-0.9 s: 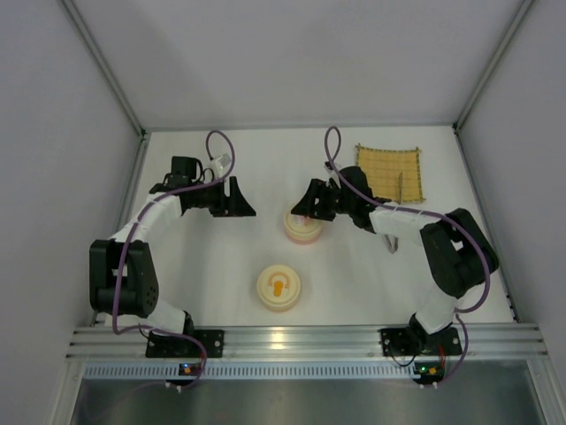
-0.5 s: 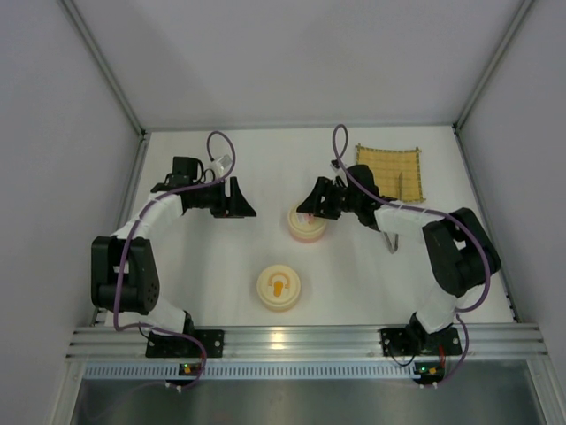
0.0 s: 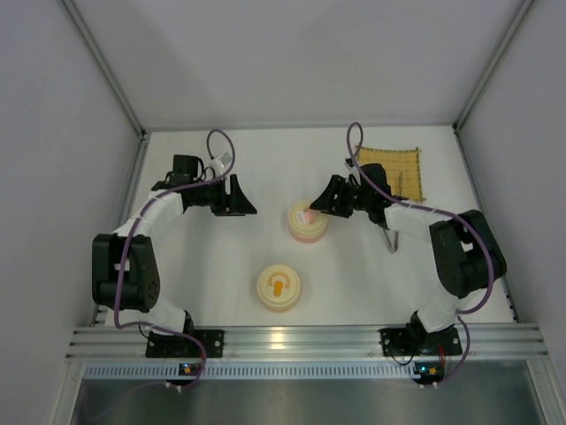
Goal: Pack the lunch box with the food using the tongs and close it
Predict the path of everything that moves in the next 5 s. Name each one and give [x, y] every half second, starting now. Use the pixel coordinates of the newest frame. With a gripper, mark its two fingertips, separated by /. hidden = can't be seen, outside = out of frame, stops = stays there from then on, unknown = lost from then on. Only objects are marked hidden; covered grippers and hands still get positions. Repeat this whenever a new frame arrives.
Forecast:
round pink lunch box with cream lid: [308, 221] [308, 221] [308, 221] [308, 221] [309, 222] [310, 222] [310, 223] [320, 262] [323, 276] [324, 282] [324, 282]
robot's left gripper: [245, 213]/[256, 211] [245, 211]/[256, 209] [246, 212]/[256, 210] [246, 212]/[256, 210] [247, 207]/[259, 206] [281, 200]/[292, 204] [298, 206]/[304, 209] [316, 240]/[318, 242] [316, 259]/[320, 265] [281, 192]/[295, 202] [200, 211]/[223, 211]
robot's right gripper: [311, 206]/[321, 209] [318, 205]/[323, 206] [309, 205]/[310, 205] [307, 212]/[307, 213] [308, 215]/[311, 215] [317, 203]/[337, 200] [338, 212]/[361, 210] [344, 211]/[367, 211] [346, 210]/[369, 210] [346, 211]/[369, 211] [353, 215]/[379, 215]

